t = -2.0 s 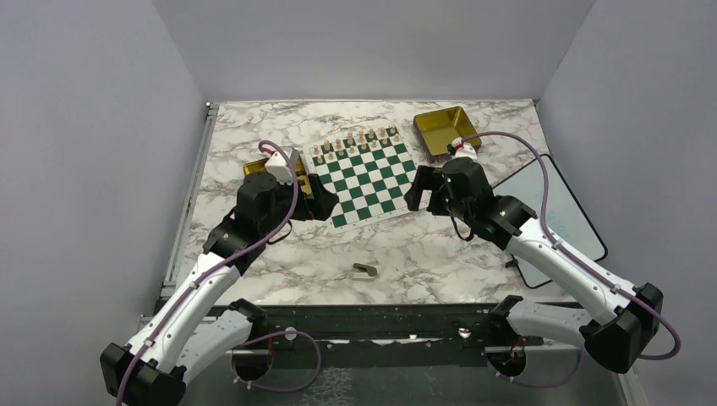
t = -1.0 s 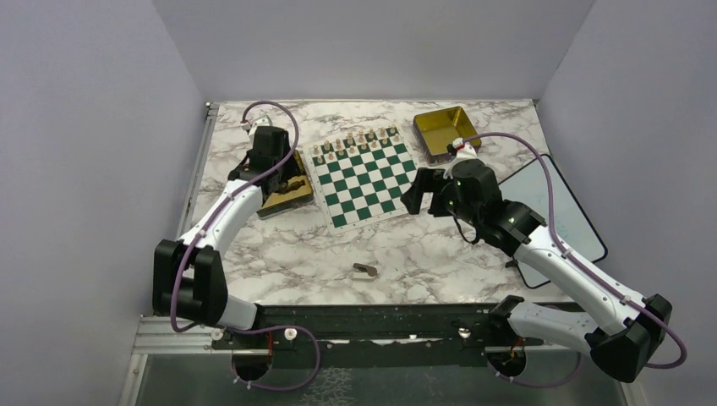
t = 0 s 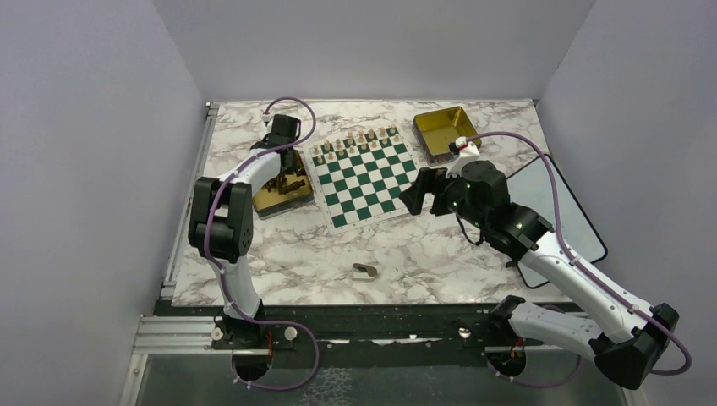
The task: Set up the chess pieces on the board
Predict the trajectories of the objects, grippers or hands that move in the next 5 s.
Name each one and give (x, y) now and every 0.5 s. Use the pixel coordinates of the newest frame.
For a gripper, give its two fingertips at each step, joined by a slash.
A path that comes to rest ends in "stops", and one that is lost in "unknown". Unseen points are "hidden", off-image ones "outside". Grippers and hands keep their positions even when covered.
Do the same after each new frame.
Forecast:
robot's left gripper: (280, 171)/(286, 170) (280, 173)/(286, 172) (281, 174)/(286, 173) (282, 172)/(285, 172) (281, 166)/(283, 165) (300, 159)/(302, 158) (335, 199)/(337, 199) (336, 211)/(339, 211) stops
robot's right gripper: (401, 194)/(431, 190) (401, 194)/(431, 190) (400, 195)/(431, 190) (400, 195)/(431, 191) (402, 195)/(432, 190) (407, 194)/(438, 190) (414, 196)/(445, 193) stops

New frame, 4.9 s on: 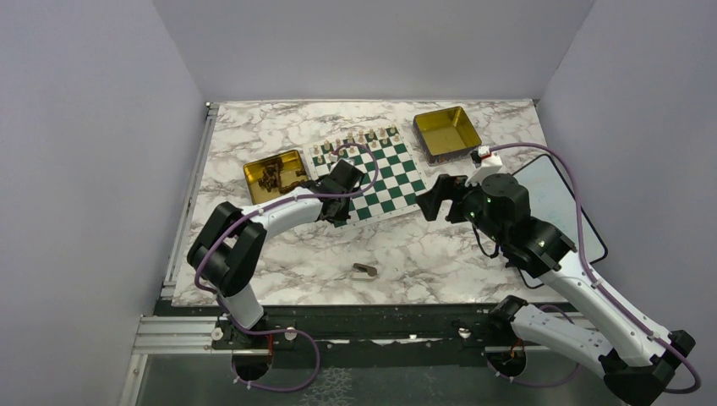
dark brown chess piece: (274, 178) (274, 178) hidden (274, 178) hidden hidden hidden hidden hidden (325, 167) (330, 159)
robot's left gripper: (336, 213)/(341, 214) (335, 208)/(345, 209) (306, 171)/(314, 170) (277, 174)/(284, 173) (274, 180)/(281, 178) (275, 185)/(281, 183) (277, 184)/(280, 184) (279, 174)/(282, 173) (297, 173)/(299, 173) (319, 175)/(321, 174) (331, 165)/(333, 164)
robot's right gripper: (418, 196)/(449, 193) (418, 198)/(449, 195) (419, 199)/(450, 196) (420, 200)/(451, 197) (420, 200)/(451, 197) (420, 200)/(451, 197) (421, 199)/(452, 196) (418, 200)/(449, 197) (402, 196)/(426, 188) (375, 176)/(392, 175) (351, 161)/(361, 166)

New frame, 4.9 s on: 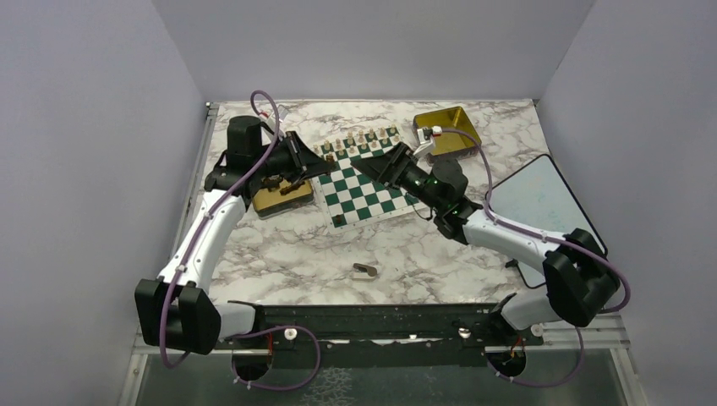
dark brown chess piece: (329, 160) (334, 151) (338, 145) (339, 145) (341, 146) (343, 147) (354, 157) hidden hidden (418, 185) (418, 185)
tall dark brown chess piece: hidden hidden hidden hidden hidden (337, 147) (335, 160) hidden hidden (325, 202) (325, 202)
robot's left gripper: (331, 167)/(332, 166) (335, 154)/(336, 153) (341, 150)/(342, 149) (341, 150)/(342, 148) (341, 153)/(342, 151) (341, 154)/(342, 153) (337, 166)/(338, 165) (328, 190)/(330, 190) (324, 210)/(326, 210) stops
robot's right gripper: (352, 162)/(363, 167) (346, 151)/(347, 159) (345, 142)/(340, 150) (347, 141)/(341, 147) (348, 147)/(343, 151) (348, 150)/(347, 152) (355, 157)/(356, 157) (385, 161)/(387, 160) (411, 171)/(414, 170) (416, 184)/(419, 183) (419, 185)/(423, 184)

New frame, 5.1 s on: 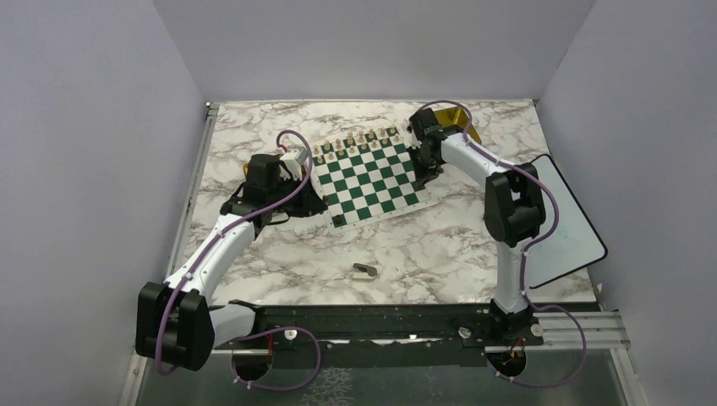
tall dark brown chess piece: (325, 202) (325, 202) (325, 202) (325, 202) (325, 202) (332, 207) (344, 216) (354, 224) (353, 229) (352, 230) (354, 211)
robot's left gripper: (325, 206)/(327, 206) (325, 205)/(327, 206) (324, 205)/(326, 205) (324, 205)/(326, 205) (324, 205)/(326, 205) (331, 210)/(333, 210) (345, 218)/(346, 218) (354, 229)/(355, 228) (356, 228)/(358, 227) (355, 224)/(360, 223) (347, 197)/(357, 196)
robot's right gripper: (419, 184)/(423, 183) (417, 187)/(422, 186) (416, 185)/(421, 184) (416, 185)/(420, 184) (412, 187)/(424, 185) (405, 171)/(421, 167) (377, 208)/(381, 188) (359, 227)/(354, 204) (358, 230)/(354, 218) (356, 226)/(356, 224) (359, 213)/(360, 210)

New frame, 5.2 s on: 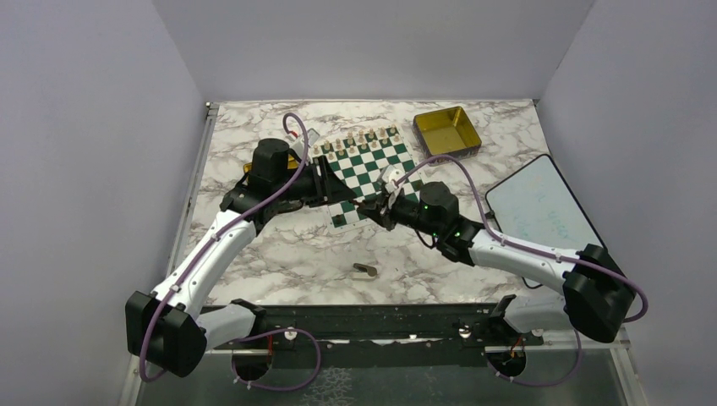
robot's left gripper: (348, 196)/(356, 194) (352, 195)/(355, 194) (355, 196)/(357, 195) (363, 202)/(364, 202) (371, 185)/(373, 185) (381, 187)/(383, 188) (387, 190)/(389, 190) (387, 198)/(388, 198) (388, 200)/(390, 200) stops
robot's right gripper: (358, 207)/(360, 204) (357, 201)/(358, 198) (358, 203)/(360, 200) (361, 227)/(379, 204) (398, 230)/(426, 216) (418, 232)/(448, 220) stops

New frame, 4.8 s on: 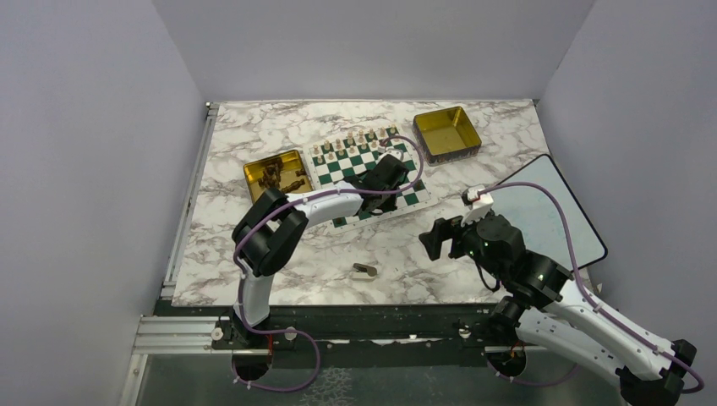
robot's left gripper: (386, 202)/(392, 202) (390, 196)/(399, 197) (370, 176)/(380, 177) (305, 160)/(313, 159) (267, 170)/(274, 168) (266, 178)/(272, 176) (269, 178)/(272, 178) (269, 176)/(271, 176) (269, 168)/(272, 168) (318, 168)/(320, 168) (372, 209)/(374, 210)
robot's right gripper: (421, 234)/(451, 224) (420, 236)/(450, 226) (420, 233)/(451, 227) (421, 230)/(452, 224) (421, 230)/(452, 224) (420, 227)/(452, 221) (421, 227)/(452, 221) (421, 227)/(452, 221) (421, 227)/(452, 222) (428, 229)/(461, 226) (434, 228)/(467, 227)

